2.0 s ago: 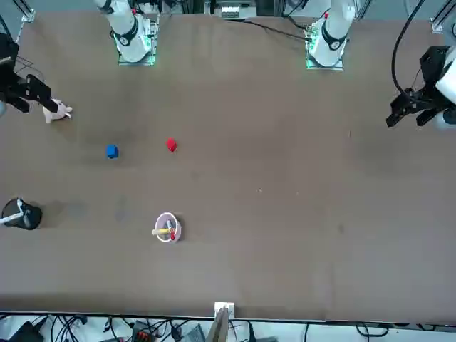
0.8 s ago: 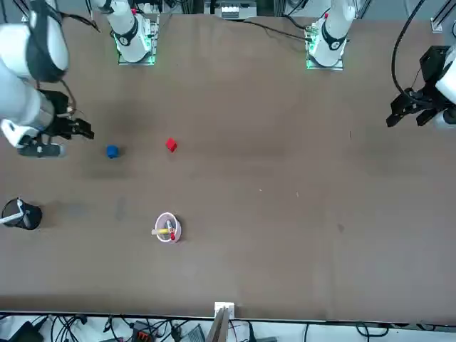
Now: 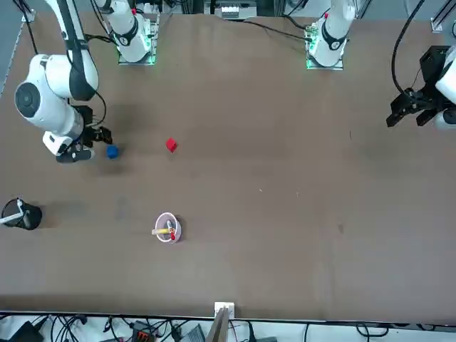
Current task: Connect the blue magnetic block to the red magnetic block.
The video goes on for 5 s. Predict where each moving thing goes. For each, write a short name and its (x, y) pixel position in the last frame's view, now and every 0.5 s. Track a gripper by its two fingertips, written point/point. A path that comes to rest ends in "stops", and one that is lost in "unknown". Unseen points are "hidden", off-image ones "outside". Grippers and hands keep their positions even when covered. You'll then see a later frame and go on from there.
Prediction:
blue magnetic block: (112, 151) (112, 151) (112, 151) (112, 151) (112, 155) (111, 160) (111, 165) stops
left gripper: (111, 143)/(91, 146) (118, 146)/(98, 149) (119, 148)/(100, 150) (121, 150)/(103, 151) (121, 154)/(104, 155) (119, 159)/(104, 160) (118, 164)/(105, 165) (119, 163)/(101, 164) (125, 152)/(105, 155) (152, 139)/(134, 147) (175, 135)/(158, 147)

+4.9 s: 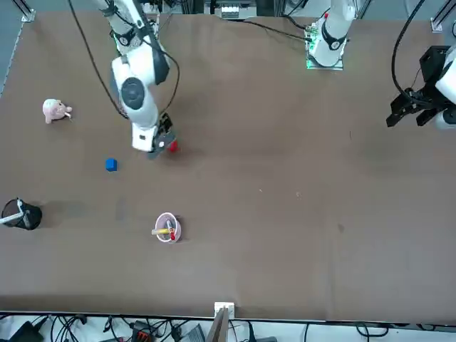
red magnetic block: (171, 145) hidden hidden hidden hidden hidden hidden hidden hidden hidden (126, 157)
left gripper: (173, 134)/(156, 146) (180, 138)/(162, 152) (180, 139)/(163, 153) (179, 140)/(162, 155) (178, 140)/(162, 154) (177, 140)/(164, 151) (175, 140)/(166, 148) (175, 140)/(164, 142) (161, 147)/(152, 144) (143, 157)/(138, 147) (129, 164)/(128, 150)

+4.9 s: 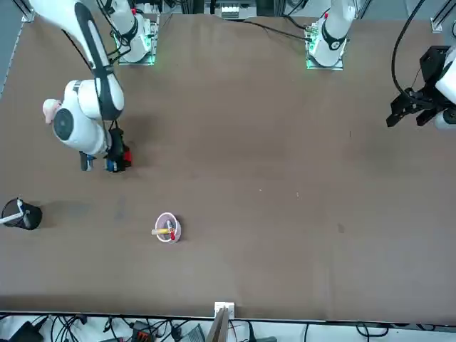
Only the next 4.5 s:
red magnetic block: (127, 157) (125, 157) (123, 160) (121, 163) stops
left gripper: (129, 164)/(128, 150) (128, 165)/(128, 150) (124, 168)/(125, 153) (121, 170)/(122, 155) (120, 171)/(122, 157) (121, 172)/(123, 157) (121, 174)/(123, 157) (119, 179)/(119, 156) (104, 166)/(96, 135) (92, 155)/(76, 115)

